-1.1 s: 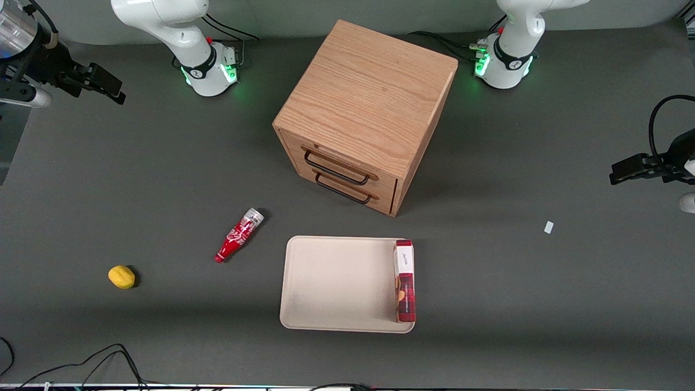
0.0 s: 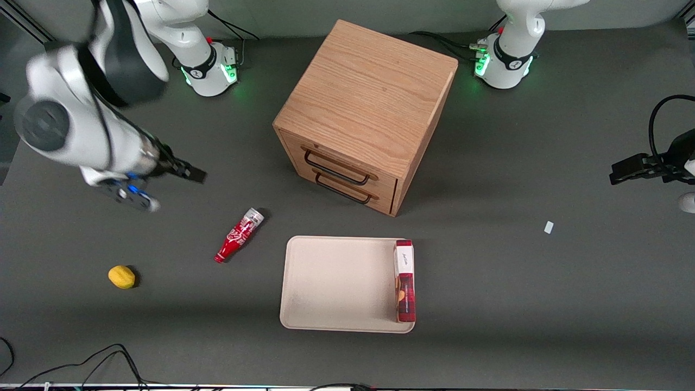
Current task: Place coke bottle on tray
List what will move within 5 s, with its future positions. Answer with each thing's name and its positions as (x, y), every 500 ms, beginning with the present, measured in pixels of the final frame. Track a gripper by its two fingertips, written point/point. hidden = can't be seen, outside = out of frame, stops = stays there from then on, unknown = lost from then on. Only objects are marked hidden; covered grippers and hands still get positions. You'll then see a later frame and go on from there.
red coke bottle: (240, 234) (240, 234) (240, 234) (240, 234) (246, 240) (259, 269) (289, 280) stops
gripper: (172, 163)/(204, 177) (217, 213)/(240, 230) (231, 223)/(252, 240) (236, 227)/(250, 238) (242, 236)/(256, 243) (256, 264)/(273, 269) (286, 275)/(302, 277) (281, 276)/(307, 279) (252, 266)/(284, 270) (136, 186)/(178, 195) (91, 125)/(131, 133)

